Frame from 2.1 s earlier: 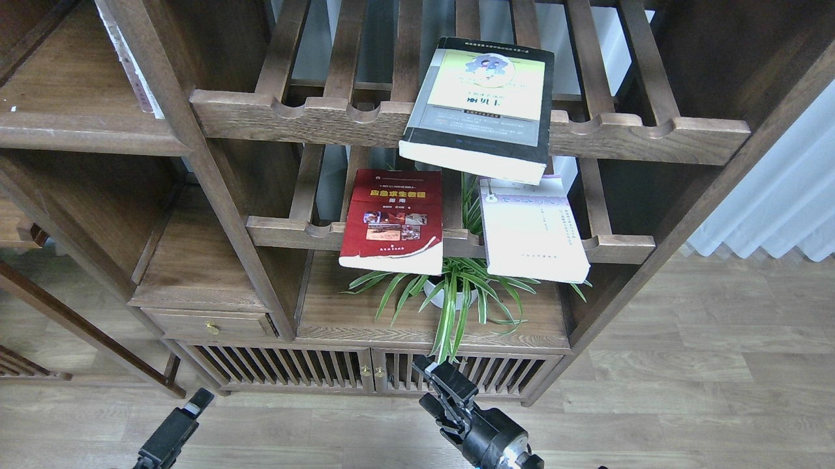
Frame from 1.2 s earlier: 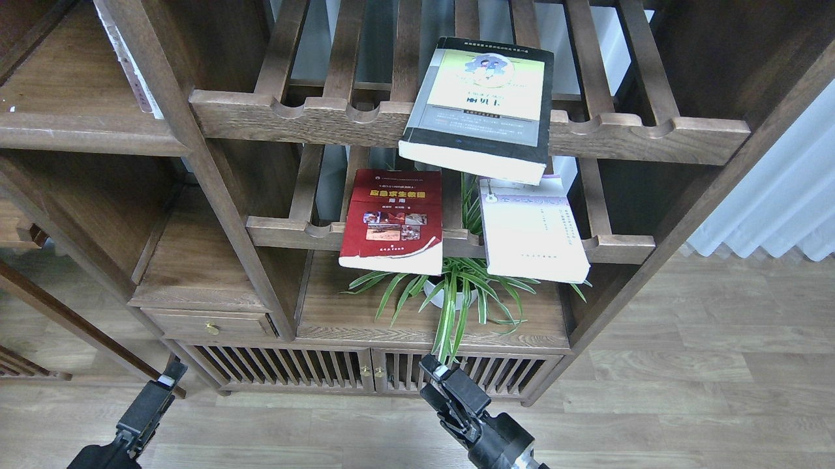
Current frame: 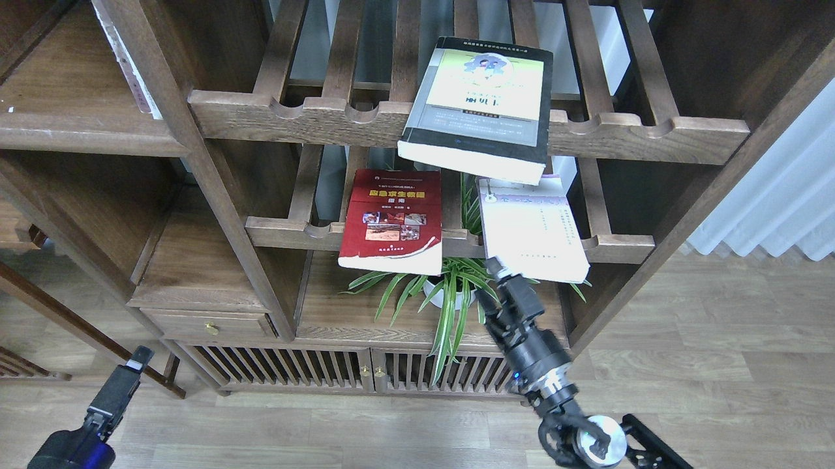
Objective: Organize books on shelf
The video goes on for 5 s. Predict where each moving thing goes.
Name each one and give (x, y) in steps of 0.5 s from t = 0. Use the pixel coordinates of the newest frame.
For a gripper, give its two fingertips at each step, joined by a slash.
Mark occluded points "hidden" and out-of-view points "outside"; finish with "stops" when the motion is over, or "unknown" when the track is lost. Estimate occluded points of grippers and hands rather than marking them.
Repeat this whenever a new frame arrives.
white and lavender book: (531, 228) (531, 228) (530, 229) (506, 256) (469, 301) (445, 338) (389, 389) (363, 409) (357, 417) (356, 422) (356, 431)
red book: (393, 221) (393, 221) (393, 221) (384, 221) (370, 220) stops
robot's left gripper: (119, 345)/(179, 373) (115, 343)/(175, 371) (95, 340)/(156, 366) (89, 340)/(151, 367) (82, 368)/(141, 394) (124, 393)/(177, 423) (192, 389)/(241, 420) (262, 389)/(308, 423) (301, 397)/(343, 429) (331, 413)/(340, 420) (330, 429)/(333, 431)
robot's right gripper: (518, 261)/(469, 278) (542, 253)/(504, 259) (537, 248)/(523, 249) (506, 271)/(503, 272) (471, 346)/(469, 347) (445, 373)/(442, 375) (401, 419)/(398, 422) (381, 435)/(378, 439) (377, 441)/(373, 445) (377, 447)/(373, 452) (380, 452)/(376, 457)

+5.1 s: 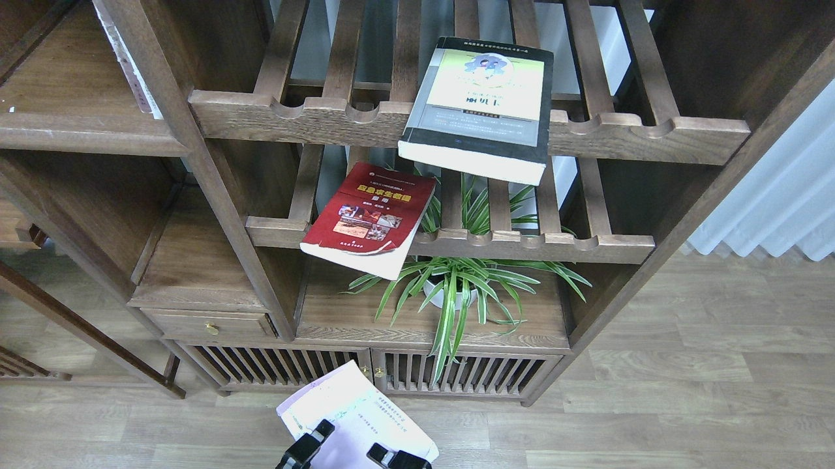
white and lavender book: (356, 433) (313, 428) (209, 401) (105, 347) (25, 234) (14, 149) (7, 72) (20, 22) (50, 14) (75, 31) (89, 47)
robot's left gripper: (327, 432)/(329, 434) (294, 431)/(296, 433) (178, 400)/(180, 402) (41, 319)/(45, 320) outside outside outside outside outside outside outside
robot's right gripper: (383, 452)/(379, 457) (410, 430)/outside (416, 424)/outside (418, 428)/outside (426, 435)/outside stops

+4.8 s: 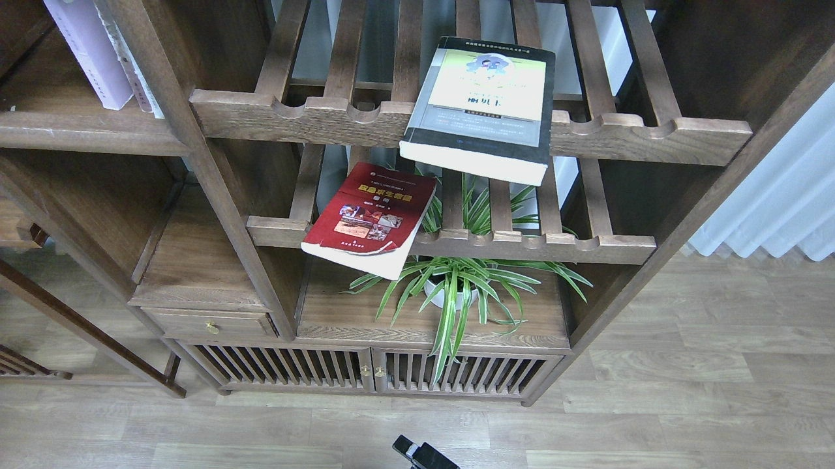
robot's left gripper: outside outside outside outside/(39, 193) (28, 250)/(97, 289) (35, 313)/(100, 346) (36, 326)/(100, 359) (37, 328)/(101, 361) (43, 328)/(107, 361) stops
robot's right gripper: (422, 436)/outside (418, 426)/outside (411, 418)/(373, 465) (415, 386)/(372, 426) (434, 320)/(386, 353) (465, 231)/(411, 259) (448, 203)/(388, 243) (483, 152)/(417, 188) (516, 121)/(447, 154) (518, 115)/(449, 149) (522, 116)/(455, 152)

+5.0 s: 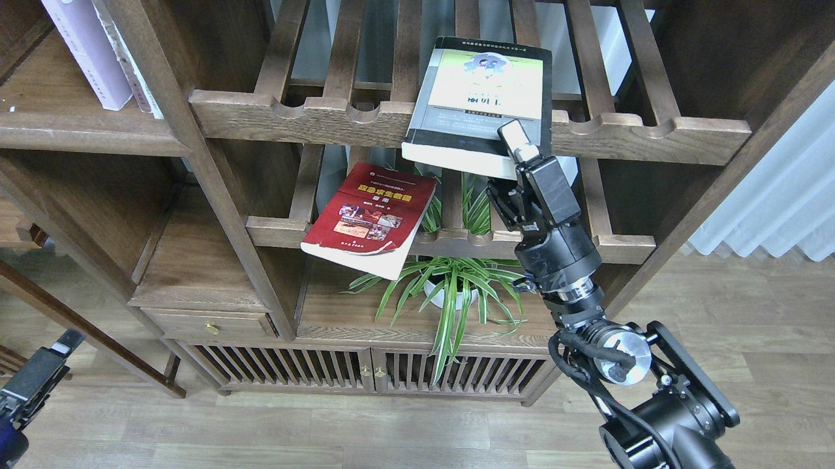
black and yellow-green book: (480, 108) (482, 108) (485, 107) (487, 106) (485, 103) (485, 100) (493, 137) (529, 185) (570, 210) (569, 242) (564, 294)
robot's right gripper: (522, 116)/(455, 151) (524, 121)/(463, 154) (522, 126)/(473, 153) (520, 125)/(481, 146) (500, 136)/(489, 142) (497, 142)/(493, 144) (500, 207)/(496, 208) (539, 249)/(536, 251) (572, 260)/(569, 262) (575, 282)/(571, 284) (580, 328)/(576, 329)

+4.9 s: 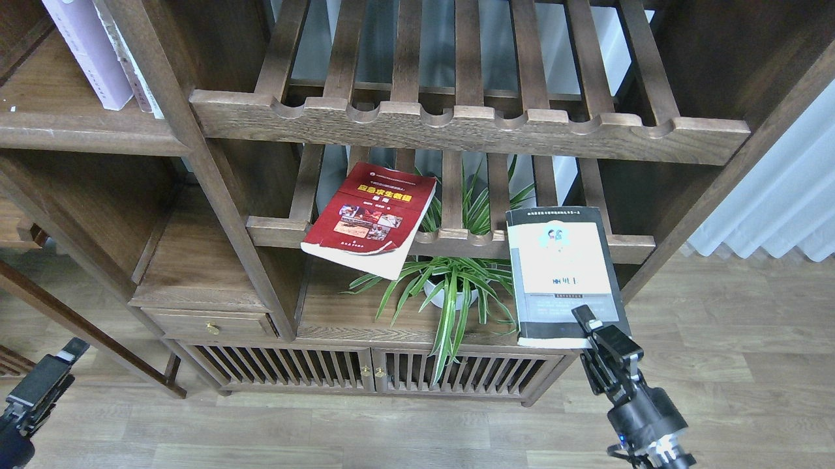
black and yellow-green book: (565, 278) (561, 356) (510, 404) (425, 419) (378, 414) (350, 414) (346, 416) (348, 414) (337, 429) (337, 431) (336, 436)
robot's left gripper: (51, 338)/(113, 370) (75, 344)/(133, 376) (153, 371)/(202, 403) (204, 392)/(250, 422) (231, 401)/(276, 431) (281, 401)/(324, 434) (321, 398)/(351, 422) (276, 413)/(316, 448) (299, 409)/(334, 439) (316, 408)/(330, 421) (317, 420)/(320, 422)
robot's right gripper: (578, 315)/(574, 317) (568, 394)/(565, 396) (518, 427)/(513, 430) (446, 443)/(443, 448) (422, 417)/(418, 422) (367, 447)/(364, 453) (359, 460)/(355, 467) (369, 451)/(365, 457) outside outside outside

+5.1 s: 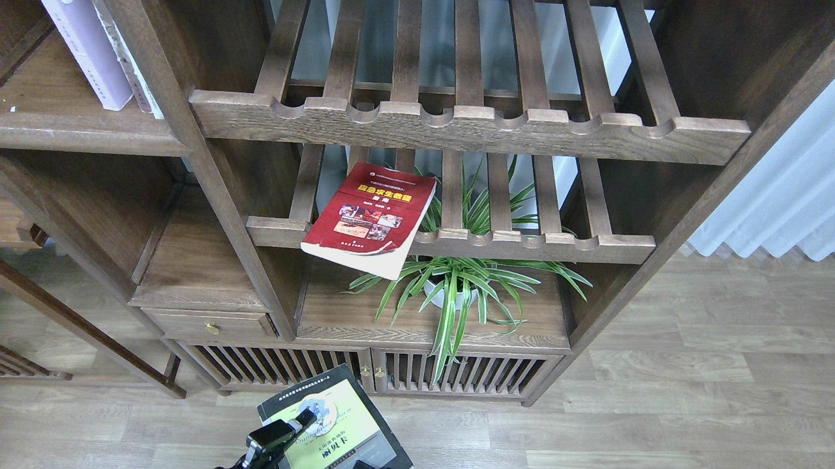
black and yellow-green book: (335, 436) (330, 438) (237, 421) (105, 339) (4, 276) (3, 186) (4, 105) (8, 42) (16, 7) hidden (34, 4)
robot's left gripper: (313, 422)/(316, 425) (306, 420)/(309, 423) (209, 394)/(213, 396) (30, 306)/(37, 309) outside outside outside outside outside outside outside
robot's right gripper: outside (387, 447)/outside (401, 429)/outside (399, 439)/outside (399, 448)/outside (397, 456)/outside (397, 458)/outside (398, 461)/outside (395, 462)/outside stops

